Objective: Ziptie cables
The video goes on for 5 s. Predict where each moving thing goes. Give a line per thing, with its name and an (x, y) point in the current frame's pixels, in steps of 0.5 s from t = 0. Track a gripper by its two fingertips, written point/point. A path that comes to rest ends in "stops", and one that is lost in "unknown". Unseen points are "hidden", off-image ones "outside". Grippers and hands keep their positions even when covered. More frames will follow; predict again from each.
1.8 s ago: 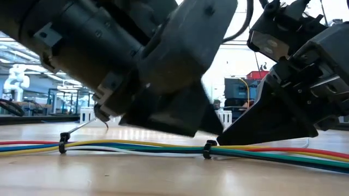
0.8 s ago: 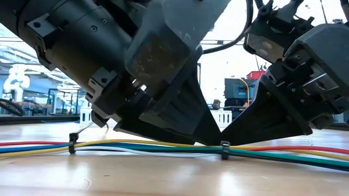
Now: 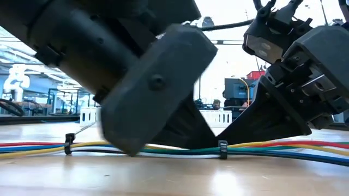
multicolored cable bundle: (174, 151) (177, 155) (179, 158) (180, 160) (177, 161) (174, 161) (174, 160) (174, 157) (179, 143) (183, 134) (183, 134)
black zip tie: (70, 138) (79, 140) (87, 142) (89, 145) (71, 147) (59, 148) (59, 148) (64, 147) (111, 133) (128, 118) (130, 115)
black zip tie: (223, 149) (248, 153) (273, 157) (292, 159) (280, 155) (268, 152) (267, 151) (266, 149) (237, 141) (209, 133) (209, 133)
robot's left gripper: (197, 134)/(213, 146) (200, 128)/(219, 135) (218, 142)/(242, 149) (236, 160)/(267, 172) (230, 154)/(257, 168) (192, 14)/outside (47, 79)/(1, 53) outside (74, 163)/(73, 166) (87, 152)/(87, 153) (88, 153)/(88, 154)
robot's right gripper: (221, 151)/(221, 151) (222, 152)/(222, 152) (222, 153)/(222, 153) (223, 154)/(223, 154) (226, 120)/(226, 120) outside/(320, 51) (331, 149)/(295, 146) (331, 166)/(296, 158) (286, 170)/(284, 168) (240, 156)/(239, 155) (245, 124)/(237, 121)

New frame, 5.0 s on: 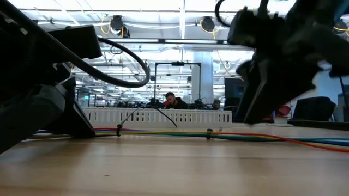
multicolored cable bundle: (183, 134) (183, 132) (183, 131) (183, 131) (184, 131) (194, 108) (213, 57) (202, 50) (194, 76) (185, 95) (177, 109)
black zip tie: (130, 115) (130, 112) (130, 110) (130, 110) (130, 110) (148, 86) (173, 35) (174, 22) (181, 57) (172, 79) (158, 83)
black zip tie: (209, 133) (204, 132) (203, 131) (201, 133) (201, 132) (219, 113) (225, 60) (205, 56) (197, 84) (191, 100) hidden
robot's left gripper: (88, 153)/(88, 154) (88, 153)/(88, 154) (86, 153)/(86, 154) (86, 153)/(86, 154) (85, 151)/(85, 152) (105, 100)/(105, 101) (144, 50)/(144, 50) (152, 37)/(152, 37) (138, 72)/(138, 72) (127, 90)/(127, 90) (114, 91)/(114, 91)
robot's right gripper: (245, 124)/(237, 121) (227, 156)/(222, 149) (224, 132)/(221, 126) (203, 148)/(205, 144) (217, 154)/(217, 154) (233, 129)/(233, 129) (240, 64)/(240, 64) (221, 57)/(221, 57) (216, 81)/(216, 81) (204, 98)/(204, 98) (195, 117)/(195, 117)

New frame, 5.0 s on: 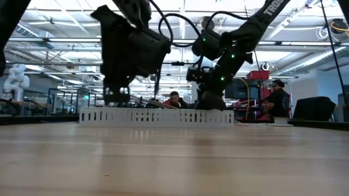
multicolored cable bundle: (177, 109) (172, 118) (172, 118) (172, 118) (172, 118) (172, 118) (172, 118) (174, 118) stops
black zip tie: (158, 83) (148, 93) (160, 87) (164, 87) stops
robot's left gripper: (114, 91)/(114, 91) (100, 99)/(100, 99) (105, 98)/(105, 99) (120, 71)/(114, 81) (108, 72)/(111, 82) (84, 85)/(86, 95) (100, 90)/(101, 100) (100, 91)/(102, 101) (104, 93)/(106, 102) stops
robot's right gripper: (195, 117)/(195, 117) (196, 116)/(196, 115) (206, 73)/(206, 73) (208, 73)/(208, 73) (235, 88)/(235, 86) (215, 90)/(215, 90) (209, 105)/(209, 105) (220, 115)/(220, 115) (219, 87)/(219, 87) (222, 106)/(222, 106) (242, 115)/(242, 115)

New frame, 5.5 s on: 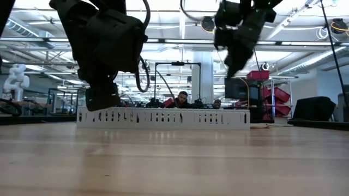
multicolored cable bundle: (179, 118) (179, 118) (179, 118) (181, 118) (191, 118) (194, 118) (194, 118) (191, 116) (184, 111) (176, 105) (174, 103)
black zip tie: (169, 89) (169, 89) (169, 89) (174, 95) (188, 102) (192, 99) (193, 95) (186, 93) (169, 87) (152, 81) (145, 78)
white slotted cable duct: (164, 118) (164, 118) (164, 118) (166, 118) (176, 119) (179, 119) stops
robot's left gripper: (105, 94)/(107, 103) (119, 68)/(121, 77) (107, 73)/(107, 82) (92, 72)/(94, 80) (107, 75)/(111, 76) (106, 85)/(111, 87) (95, 48)/(101, 47) (86, 80)/(91, 79) (86, 82)/(91, 81) (89, 84)/(95, 83) (91, 90)/(99, 93)
robot's right gripper: (226, 79)/(226, 79) (186, 82)/(186, 82) (185, 113)/(185, 113) (190, 118)/(190, 118) (202, 127)/(202, 127) (201, 112)/(201, 112) (167, 82)/(167, 82) (134, 101)/(137, 99) (136, 104)/(136, 104) (130, 83)/(130, 83) (131, 71)/(131, 71)

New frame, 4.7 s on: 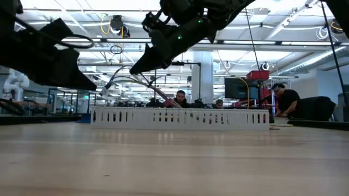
black zip tie: (145, 79) (146, 78) (145, 78) (147, 81) (150, 88) (148, 92) (135, 89) (143, 85) (152, 87) (148, 88) (147, 90)
robot's left gripper: (90, 87)/(96, 88) (92, 91)/(103, 93) (102, 88)/(114, 89) (109, 89)/(118, 90) (114, 91)/(114, 91) (121, 79)/(122, 79) (131, 63)/(132, 63) (129, 58)/(130, 58) (112, 57)/(113, 57) stops
robot's right gripper: (131, 71)/(131, 71) (130, 70)/(130, 70) (129, 68)/(129, 68) (129, 69)/(129, 69) (136, 73)/(136, 73) (166, 97)/(166, 94) (155, 87)/(159, 85) (161, 91)/(161, 91) (163, 93)/(163, 93) (169, 98)/(169, 97) (148, 56)/(151, 57)

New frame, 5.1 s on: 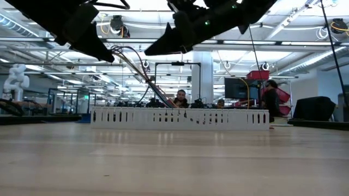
multicolored cable bundle: (169, 103) (166, 104) (161, 105) (165, 103) (170, 100) (173, 97) (177, 94) (178, 90) (180, 87) (184, 89) (184, 91)
black zip tie: (147, 90) (145, 91) (138, 93) (139, 90) (142, 84) (146, 78) (149, 72) (152, 67) (155, 62) (149, 69) (146, 78)
black zip tie: hidden hidden hidden hidden (174, 103) (174, 97) (174, 92) (175, 89) (176, 87) (180, 94) (181, 96)
robot's left gripper: (113, 59)/(113, 59) (117, 57)/(118, 57) (117, 57)/(117, 57) (118, 55)/(119, 55) (128, 39)/(129, 39) (136, 27)/(137, 27) (139, 21)/(139, 21) (144, 11)/(144, 11) (149, 7)/(149, 7) (142, 11)/(142, 11) (123, 32)/(124, 32)
robot's right gripper: (145, 52)/(148, 53) (131, 58)/(133, 59) (138, 72)/(138, 72) (147, 66)/(149, 66) (170, 95)/(172, 93) (182, 107)/(184, 103) (197, 100)/(199, 95) (181, 95)/(186, 93) (176, 95)/(178, 94) (191, 112)/(191, 112) (198, 118)/(199, 118)

